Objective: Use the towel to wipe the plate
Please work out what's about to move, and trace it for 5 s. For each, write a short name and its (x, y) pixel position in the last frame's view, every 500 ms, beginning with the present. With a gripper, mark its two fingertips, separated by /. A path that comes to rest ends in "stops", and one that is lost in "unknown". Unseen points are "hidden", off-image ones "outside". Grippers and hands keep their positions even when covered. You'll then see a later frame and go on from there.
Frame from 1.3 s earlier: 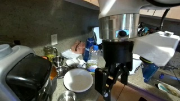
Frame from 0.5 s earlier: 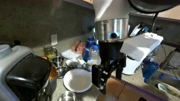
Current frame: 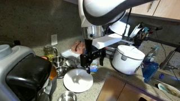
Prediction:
gripper: (101, 66)/(89, 72) (89, 58)/(78, 62) (83, 55)/(72, 58) (81, 57)/(72, 59) (81, 58)/(72, 61) (81, 58)/(72, 61) (80, 60)/(70, 62) (80, 60)/(70, 62) (80, 63)/(71, 64) (83, 64)/(74, 65) (83, 65)/(76, 66)

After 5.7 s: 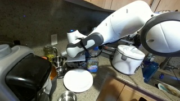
crumpled white towel: (75, 63) (75, 63) (75, 62) (78, 61) (76, 63) (77, 70) (78, 77) (78, 79) (76, 79) (75, 79) (74, 78)
gripper: (80, 65)/(79, 65) (76, 61)/(76, 61) (76, 57)/(76, 58) (77, 54)/(76, 54) (77, 55)/(77, 55) (81, 64)/(81, 65) (84, 79)/(84, 79) (82, 82)/(82, 82) (74, 77)/(74, 77) (70, 80)/(70, 80) (78, 82)/(78, 82)

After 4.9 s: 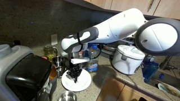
crumpled white towel: (74, 79) (75, 77) (76, 75) (74, 75) (74, 78) (74, 78) (75, 74) (76, 69) (76, 64) (76, 62) (76, 62)
gripper: (76, 82)/(75, 82) (82, 80)/(82, 80) (76, 77)/(76, 77) (72, 78)/(72, 78) (75, 83)/(75, 83) (80, 80)/(80, 80) (76, 77)/(76, 77) (75, 73)/(75, 73) (76, 65)/(75, 65) (73, 61)/(73, 61) (75, 63)/(75, 63)

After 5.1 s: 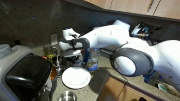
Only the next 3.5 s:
gripper: (75, 63)/(74, 63) (76, 61)/(70, 62) (75, 58)/(66, 60) (76, 56)/(67, 59) (78, 61)/(69, 65) (79, 64)/(70, 68) (79, 65)/(69, 70) (84, 67)/(74, 72)

